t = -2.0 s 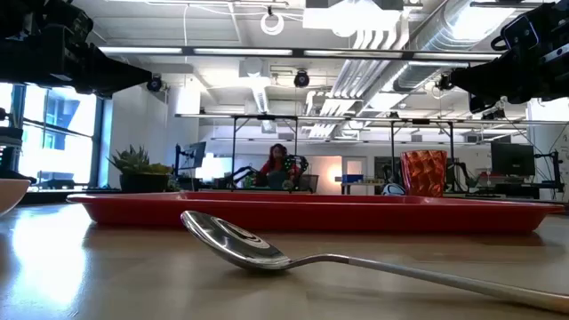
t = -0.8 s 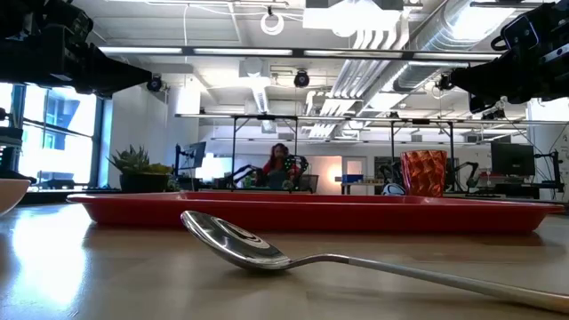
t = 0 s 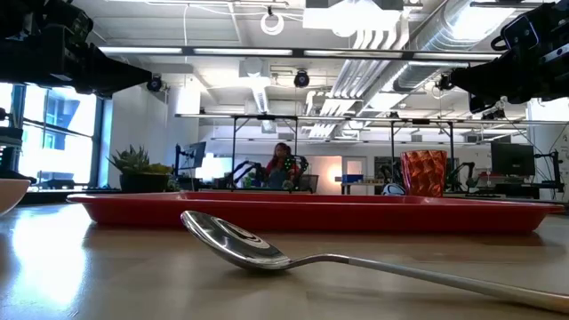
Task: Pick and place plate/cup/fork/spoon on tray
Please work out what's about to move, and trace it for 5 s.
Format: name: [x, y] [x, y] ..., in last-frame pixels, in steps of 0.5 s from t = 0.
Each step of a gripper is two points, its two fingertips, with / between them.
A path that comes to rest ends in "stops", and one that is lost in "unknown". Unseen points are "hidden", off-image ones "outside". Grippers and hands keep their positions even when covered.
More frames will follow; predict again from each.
robot's left gripper: [150, 76]/[150, 76] [150, 76]/[150, 76] [150, 72]/[150, 72] [151, 69]/[150, 69] [141, 12]/[141, 12] [141, 10]/[141, 10] [164, 53]/[164, 53] [179, 54]/[179, 54] [164, 82]/[164, 82] [158, 32]/[158, 32] [155, 61]/[155, 61]
robot's right gripper: [450, 80]/[450, 80] [450, 80]/[450, 80] [450, 80]/[450, 80] [448, 80]/[448, 80] [436, 64]/[436, 64] [436, 97]/[436, 97] [423, 23]/[423, 23] [381, 50]/[381, 50] [305, 91]/[305, 91] [228, 85]/[237, 98] [69, 84]/[110, 114]

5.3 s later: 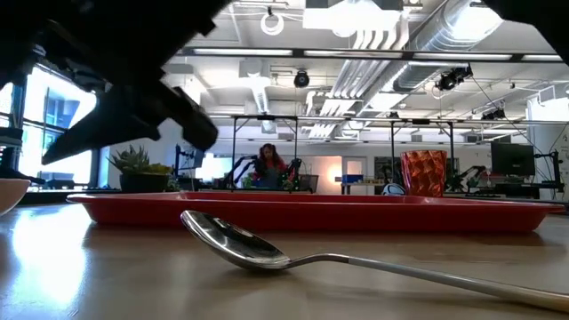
pink plate: [11, 195] [11, 179] [11, 163] [58, 126] [167, 94] [262, 103] [280, 137] [298, 172] [309, 193] stops
robot's left gripper: [142, 81]/[142, 81] [131, 89]/[131, 89] [132, 85]/[132, 85] [127, 73]/[127, 72] [108, 58]/[108, 58] [96, 58]/[96, 58] [117, 55]/[117, 55] [123, 82]/[123, 82] [123, 91]/[123, 91] [123, 98]/[123, 98] [122, 113]/[122, 112]
robot's right gripper: outside/[44, 156] outside/[36, 227] outside [92, 108]/[93, 109] [253, 78]/[254, 78] [354, 81]/[354, 81] [371, 184]/[371, 184] [369, 195]/[372, 196] [361, 160]/[373, 169] [378, 70]/[382, 80] outside

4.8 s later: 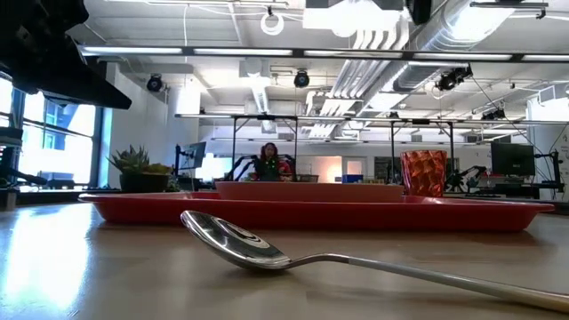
pink plate: [309, 193] [309, 193] [309, 193] [309, 193] [309, 193] [309, 193] [309, 193] [308, 193] [299, 193] [290, 193] [288, 193]
metal fork: hidden hidden hidden hidden hidden hidden [438, 160] [411, 189] [404, 194] [397, 198] [397, 198]
robot's left gripper: [129, 103]/[129, 103] [116, 122]/[116, 121] [124, 121]/[124, 121] [123, 122]/[123, 122] [121, 123]/[120, 123] [128, 120]/[128, 120] [127, 119]/[126, 119] [117, 125]/[117, 125] [116, 125]/[116, 125] [118, 125]/[118, 125] [113, 122]/[113, 122]
robot's right gripper: outside [415, 133]/[415, 134] outside outside outside [489, 108]/[490, 108] [420, 155]/[421, 155] [410, 198]/[411, 198] [395, 201]/[404, 201] [390, 177]/[402, 177] [341, 98]/[351, 114]

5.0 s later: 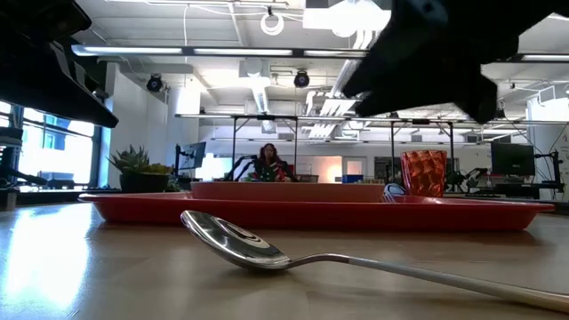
metal spoon: [356, 262] [356, 262] [356, 262] [356, 262] [369, 256] [436, 199] [468, 123] [425, 180] [425, 188] [425, 195] [425, 199]
robot's left gripper: [113, 122]/[113, 122] [117, 121]/[117, 121] [118, 121]/[118, 120] [117, 121]/[117, 121] [118, 121]/[118, 121] [117, 125]/[117, 125] [121, 122]/[121, 122] [128, 117]/[127, 117] [122, 123]/[122, 123] [124, 122]/[124, 122] [128, 118]/[128, 118]
robot's right gripper: [341, 98]/[351, 114] [316, 142]/[329, 154] [357, 282]/[365, 274] [368, 297]/[373, 287] [409, 318]/[409, 318] [433, 209]/[433, 209] [456, 129]/[456, 129] [414, 182]/[414, 182] [402, 187]/[402, 187] [427, 195]/[427, 195] [437, 207]/[437, 207]

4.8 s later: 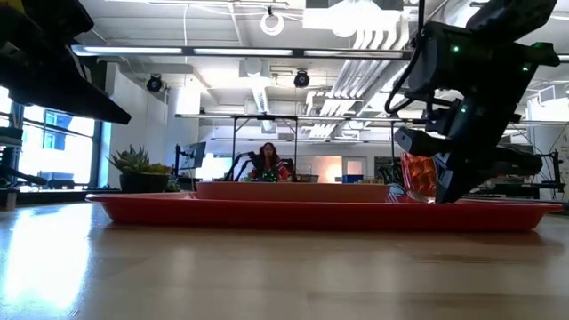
translucent orange cup: [424, 174] [424, 174] [424, 174] [424, 174] [424, 174] [425, 174] [409, 173] [360, 146] [310, 98] [318, 94] [308, 86]
robot's left gripper: [127, 119]/[127, 118] [127, 119]/[127, 119] [128, 117]/[128, 117] [154, 144]/[154, 144] [178, 163]/[178, 163] [207, 149]/[207, 149] [219, 152]/[219, 152] [259, 107]/[264, 108] [274, 104]/[278, 106] [272, 79]/[281, 87] [276, 97]/[281, 107]
robot's right gripper: [437, 206]/[437, 206] [436, 206]/[437, 206] [412, 175]/[427, 178] [429, 110]/[439, 106] [421, 136]/[432, 134] [435, 171]/[445, 170] [416, 163]/[417, 163] [371, 135]/[371, 135] [319, 92]/[319, 92] [324, 81]/[324, 81] [316, 76]/[316, 76]

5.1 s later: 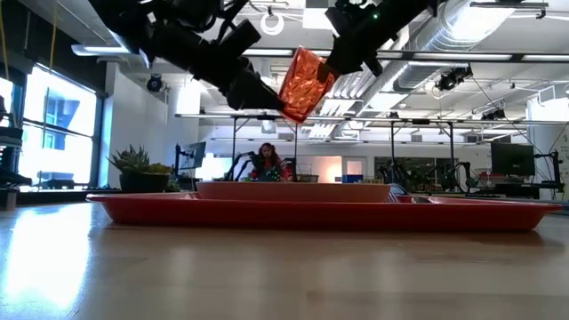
translucent orange cup: [306, 84] [294, 72] [284, 78] [274, 99] [265, 113] [247, 122] [229, 137] [233, 158] [235, 166] stops
robot's left gripper: [277, 92]/[283, 103] [283, 75]/[295, 83] [289, 78]/[297, 83] [279, 99]/[284, 106] [278, 107]/[285, 106] [248, 122]/[259, 117] [227, 138]/[240, 139] [234, 163]/[248, 164] [234, 166]/[249, 166] [240, 164]/[251, 166] [240, 165]/[251, 166]
robot's right gripper: [316, 77]/[316, 77] [307, 73]/[307, 73] [299, 86]/[299, 86] [292, 108]/[292, 108] [290, 114]/[292, 115] [290, 106]/[296, 109] [289, 106]/[295, 108] [292, 110]/[298, 113] [295, 114]/[301, 116] [265, 123]/[271, 126] [236, 111]/[240, 115]

